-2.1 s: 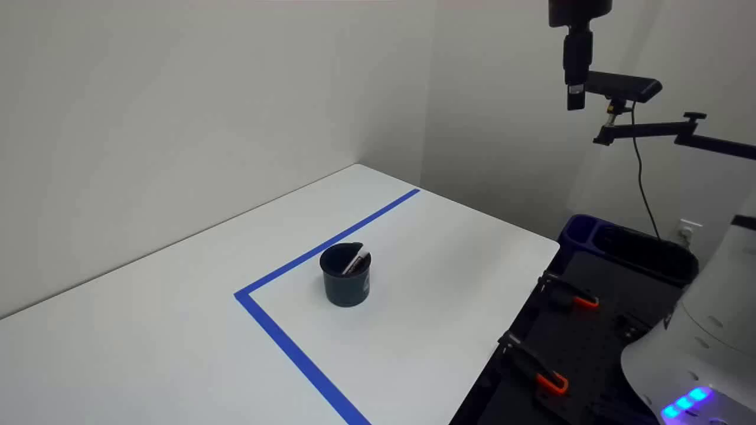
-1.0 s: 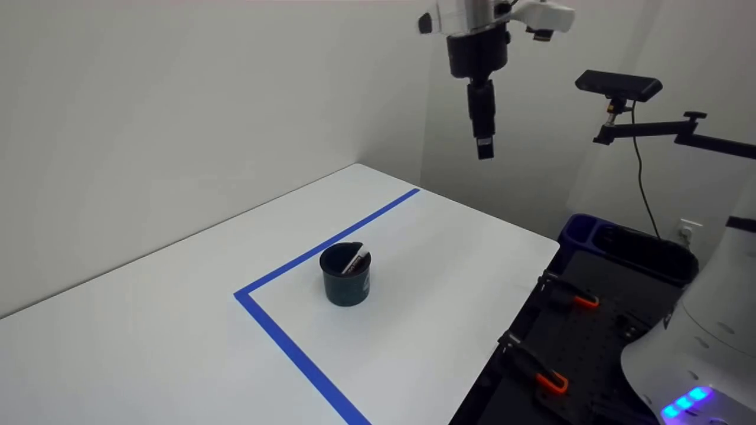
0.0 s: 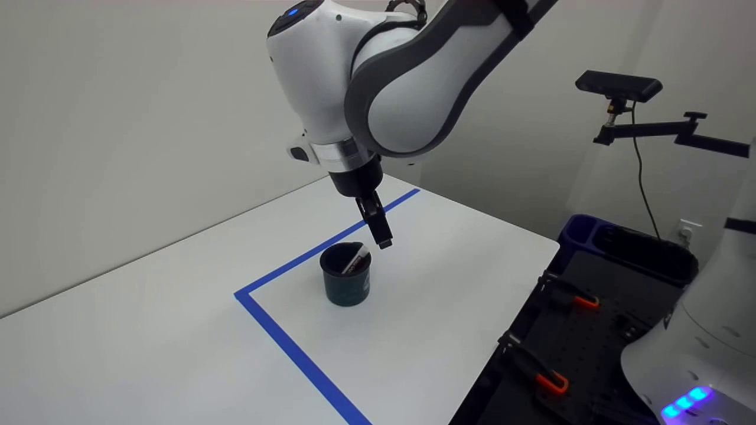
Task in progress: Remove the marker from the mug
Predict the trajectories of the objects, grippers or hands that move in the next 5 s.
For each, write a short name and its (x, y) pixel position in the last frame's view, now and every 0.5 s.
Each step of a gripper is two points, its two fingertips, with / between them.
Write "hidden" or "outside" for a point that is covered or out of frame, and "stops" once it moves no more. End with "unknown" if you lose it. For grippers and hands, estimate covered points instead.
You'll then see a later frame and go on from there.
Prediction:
gripper: (370, 211)/(384, 244) (354, 227)/(370, 258) (346, 237)/(363, 267) (340, 245)/(355, 273) (338, 249)/(348, 269) (334, 241)/(345, 263) (330, 228)/(341, 251) (334, 230)/(344, 250) (337, 236)/(345, 253) (339, 241)/(345, 255) (342, 246)/(349, 261)

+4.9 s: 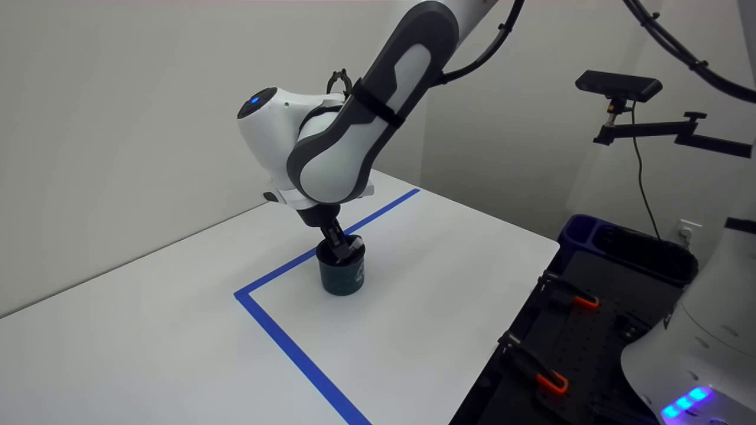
white marker with red cap: (343, 260) (342, 258) (338, 251) (337, 228) (371, 194) (388, 209) (391, 227) (391, 235) (384, 243) (387, 249) (388, 256)
gripper: (341, 244)/(348, 260) (345, 252)/(347, 257) (341, 245)/(344, 251) (337, 220)/(340, 226) (371, 188)/(373, 194) (392, 205)/(393, 210) (396, 221)/(396, 225) (395, 231)/(395, 235) (390, 238)/(390, 243) (395, 246)/(395, 250) (393, 241)/(394, 254)

